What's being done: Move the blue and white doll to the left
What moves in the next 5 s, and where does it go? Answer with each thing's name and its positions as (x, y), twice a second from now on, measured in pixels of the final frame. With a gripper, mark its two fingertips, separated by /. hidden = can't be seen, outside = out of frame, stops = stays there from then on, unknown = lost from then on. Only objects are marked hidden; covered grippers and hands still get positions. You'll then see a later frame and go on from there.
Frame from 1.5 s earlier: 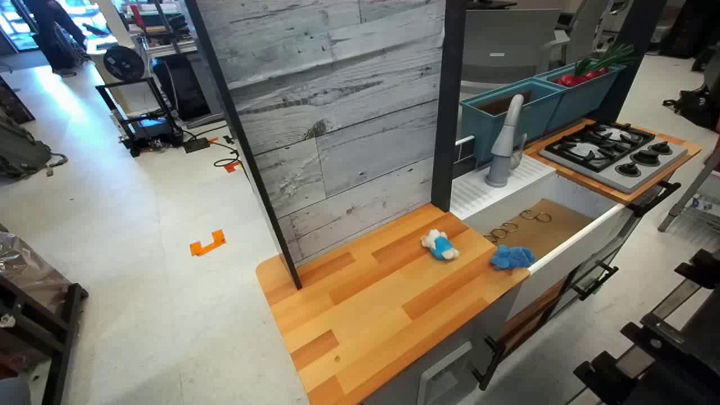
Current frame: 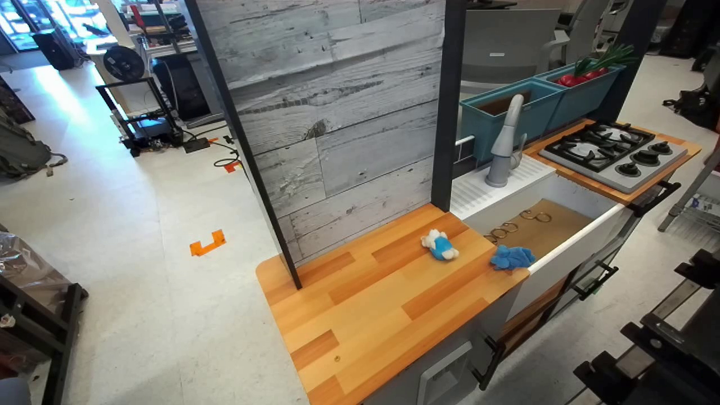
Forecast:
blue and white plush doll: (440, 245) (440, 245) (440, 245) (440, 245) (440, 245) (440, 245) (440, 245) (426, 249) (407, 266) (396, 283) (400, 293)
gripper: outside outside outside (597, 169)/(568, 195) (510, 200)/(477, 225) (465, 230)/(434, 256) (448, 247)/(424, 268) (430, 250)/(422, 257) (411, 268)/(406, 272) (393, 287)/(388, 291) (408, 291)/(393, 304)

